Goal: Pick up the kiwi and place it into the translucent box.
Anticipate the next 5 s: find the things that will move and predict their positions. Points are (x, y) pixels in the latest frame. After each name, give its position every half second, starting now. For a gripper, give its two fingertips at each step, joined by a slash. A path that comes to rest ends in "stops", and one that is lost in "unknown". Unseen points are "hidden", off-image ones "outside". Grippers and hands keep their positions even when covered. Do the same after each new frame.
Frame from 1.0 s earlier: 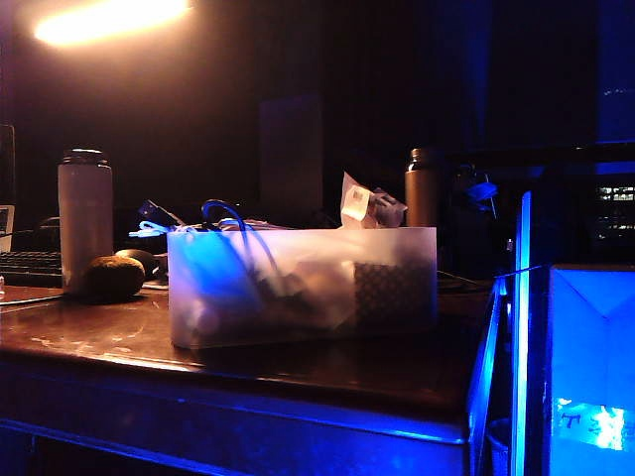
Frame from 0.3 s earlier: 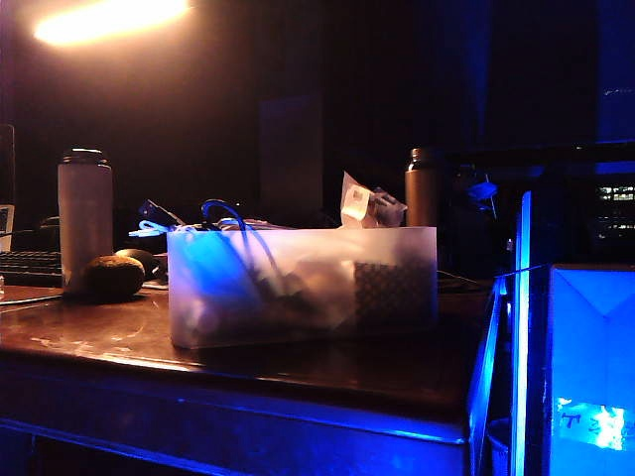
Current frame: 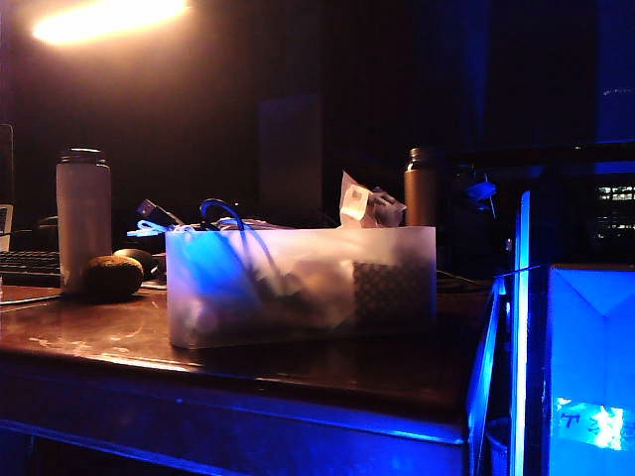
brown kiwi: (113, 278) (113, 278) (113, 278) (113, 278) (113, 278) (122, 275) (122, 274) (134, 235) (200, 128) (268, 113) (289, 137)
robot's left gripper: outside (21, 51)/(24, 50) (85, 166)/(125, 162) (80, 252)/(143, 247) (89, 259)/(150, 257) (86, 289)/(148, 287) (99, 284)/(145, 283) (125, 272)/(168, 269) (184, 154)/(219, 132) (266, 143)/(298, 100) (265, 160)/(304, 125)
robot's right gripper: outside outside outside (437, 12)/(437, 12) (432, 8)/(432, 8) outside outside outside (425, 14)/(425, 14) (426, 37)/(426, 37) (418, 48)/(418, 48)

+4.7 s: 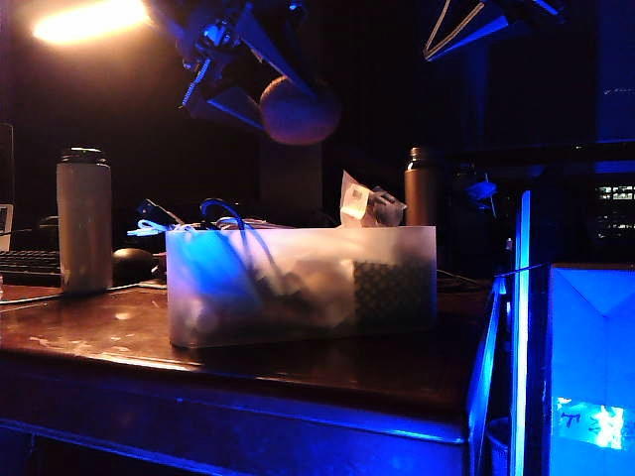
brown kiwi: (300, 110) (280, 161) (256, 208) (246, 224) stops
folded white paper slip: (355, 210) (355, 210) (330, 202) (319, 197) stops
robot's left gripper: (287, 143)/(322, 99) (262, 162)/(300, 129) (252, 167)/(297, 134) (261, 15)/(263, 13) outside outside outside (5, 185)/(8, 184) outside outside outside
robot's right gripper: (425, 52)/(425, 52) (404, 37)/(404, 37) (404, 39)/(404, 39) outside outside outside outside outside outside stops

